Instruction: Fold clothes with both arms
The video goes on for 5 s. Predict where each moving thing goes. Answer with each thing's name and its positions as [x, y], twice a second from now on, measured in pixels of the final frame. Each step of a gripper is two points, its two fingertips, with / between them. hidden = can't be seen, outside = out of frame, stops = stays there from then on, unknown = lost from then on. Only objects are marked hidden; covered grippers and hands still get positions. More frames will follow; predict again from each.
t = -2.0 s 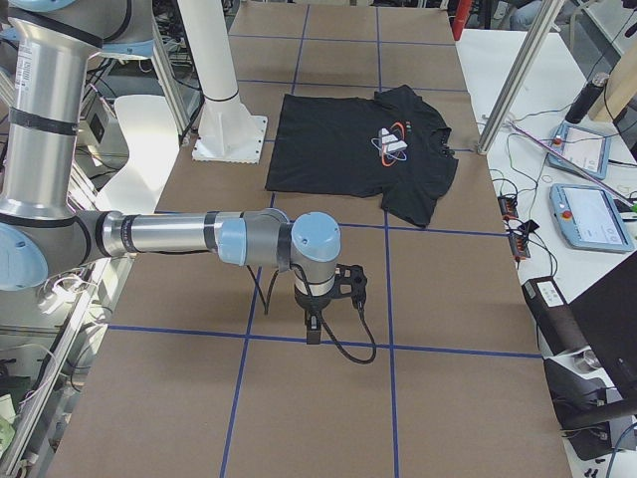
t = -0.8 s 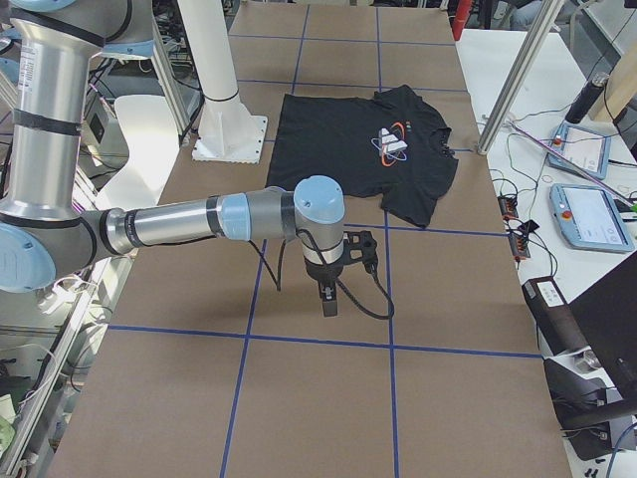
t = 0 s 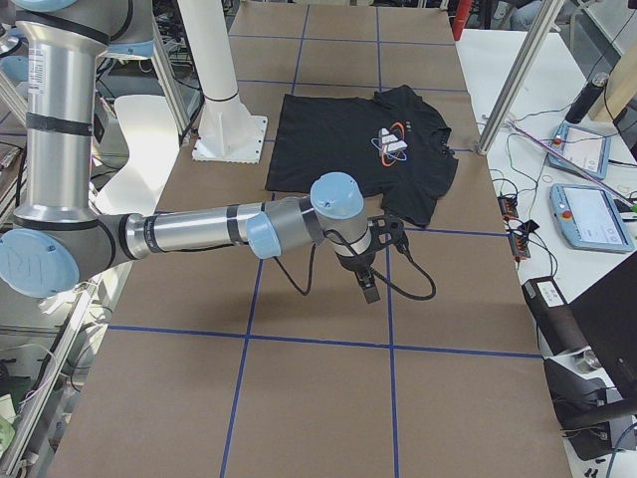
robot's left gripper: outside outside outside/[396, 7] [406, 15]/[397, 23] stops
robot's right gripper: [357, 267]/[370, 298] [386, 238]/[396, 269] [405, 202]/[418, 228] [423, 194]/[432, 218] [426, 202]/[434, 223] [422, 209]/[428, 227] [424, 212]/[429, 226] [424, 216]/[428, 226] [424, 222]/[426, 228] [426, 222]/[426, 223] [431, 200]/[431, 200]

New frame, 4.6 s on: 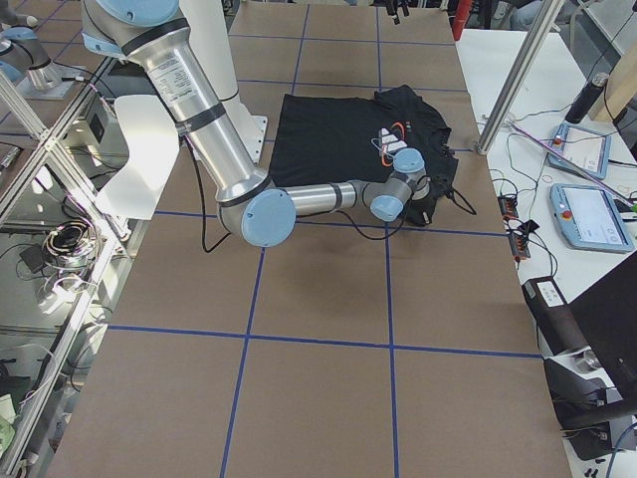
robot's left gripper: [406, 19]/[397, 26] [406, 19]/[397, 27] [406, 19]/[397, 27] [406, 19]/[397, 27] [406, 19]/[397, 27] [406, 20]/[397, 27] [406, 27]/[398, 35] [409, 52]/[404, 60] [409, 70]/[407, 79] [407, 76]/[405, 86] [406, 82]/[404, 89]
robot's right gripper: [427, 220]/[427, 220] [432, 191]/[432, 191] [425, 159]/[425, 159] [418, 151]/[418, 151] [420, 148]/[420, 148] [422, 146]/[421, 150] [422, 139]/[421, 154] [415, 162]/[420, 181] [407, 193]/[416, 215] [405, 213]/[415, 237] [405, 215]/[415, 238]

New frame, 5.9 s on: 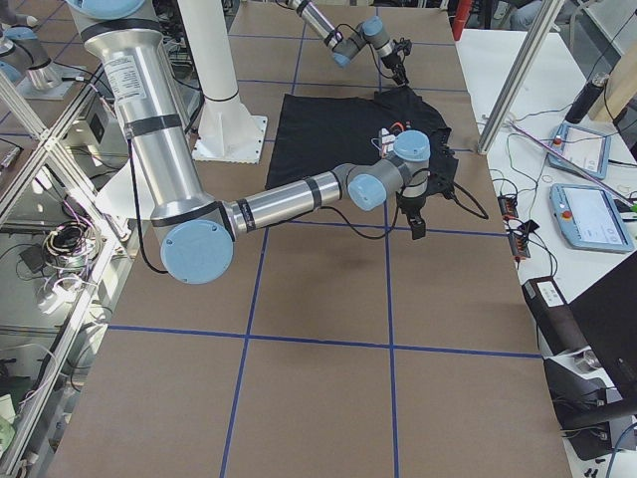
robot's left gripper: [406, 85]/[405, 90] [406, 87]/[406, 87] [411, 83]/[411, 83] [410, 85]/[410, 85] [408, 107]/[408, 108] [411, 114]/[411, 114] [405, 101]/[404, 107] [388, 75]/[383, 82] [363, 69]/[353, 76] [340, 69]/[333, 77] [312, 85]/[308, 93]
robot's right gripper: [405, 213]/[416, 237] [406, 212]/[416, 236] [407, 211]/[417, 235] [407, 211]/[417, 234] [407, 211]/[417, 234] [407, 211]/[417, 234] [407, 204]/[416, 227] [398, 184]/[404, 208] [367, 172]/[371, 194] [318, 158]/[318, 180] [295, 158]/[293, 178]

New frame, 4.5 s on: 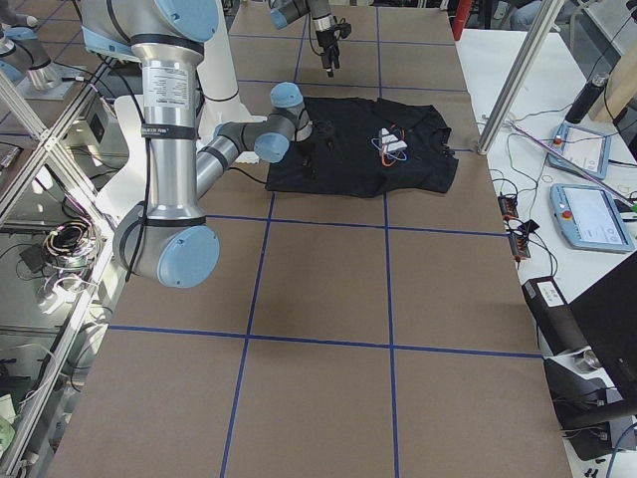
robot's left gripper: [340, 69]/[334, 77] [313, 85]/[308, 92] [294, 92]/[291, 100] [289, 95]/[286, 101] [287, 96]/[284, 101] stops
robot's right gripper: [319, 158]/[319, 180] [295, 158]/[293, 178] [293, 157]/[291, 178] [293, 157]/[291, 177] [293, 157]/[291, 178] [293, 157]/[291, 178] [290, 160]/[288, 180] [279, 170]/[277, 188] [277, 181]/[275, 195] [273, 183]/[271, 193] [269, 184]/[267, 193]

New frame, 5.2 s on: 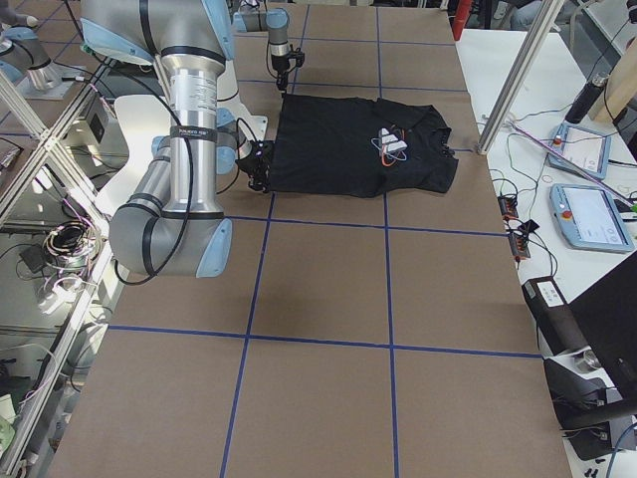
black printed T-shirt: [360, 146] [360, 146] [360, 145] [359, 143] [350, 136] [343, 134] [338, 137] [345, 138] [354, 138] [361, 139] [366, 141]
robot's left gripper: [284, 99]/[284, 99] [284, 99]/[284, 99] [284, 99]/[284, 99] [287, 90]/[287, 90] [290, 65]/[290, 65] [271, 54]/[271, 54] [274, 58]/[274, 58] [315, 72]/[315, 72] [346, 72]/[345, 72] [372, 66]/[372, 66] [388, 71]/[388, 71]
robot's right gripper: [268, 186]/[267, 192] [267, 189]/[267, 191] [268, 187]/[268, 188] [280, 169]/[280, 169] [280, 141]/[280, 141] [245, 125]/[245, 126] [258, 131]/[258, 132] [311, 149]/[310, 150] [338, 151]/[337, 152] [362, 150]/[362, 151] [379, 150]/[379, 150]

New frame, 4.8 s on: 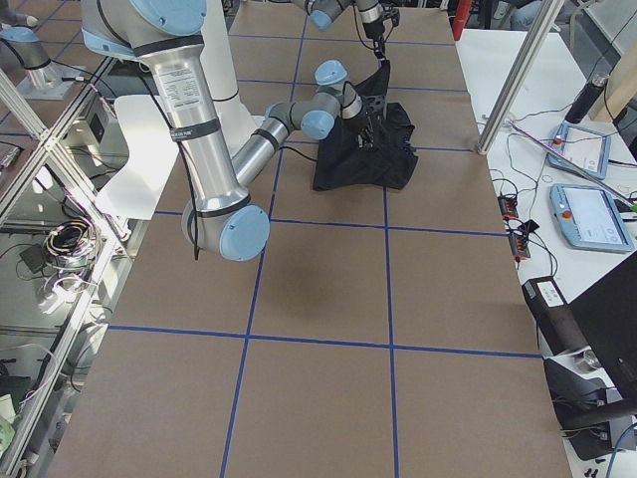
robot's left gripper: [382, 66]/[382, 66] [395, 79]/[395, 79] [399, 93]/[399, 93] [399, 94]/[399, 95] [396, 77]/[391, 87] [377, 72]/[370, 81] [358, 81]/[350, 89] [344, 93]/[338, 99] [341, 97]/[335, 103] [340, 99]/[336, 103] [341, 99]/[341, 99]
robot's right gripper: [371, 149]/[371, 150] [384, 156]/[384, 157] [386, 177]/[386, 177] [387, 180]/[387, 180] [390, 162]/[391, 176] [388, 155]/[390, 174] stops

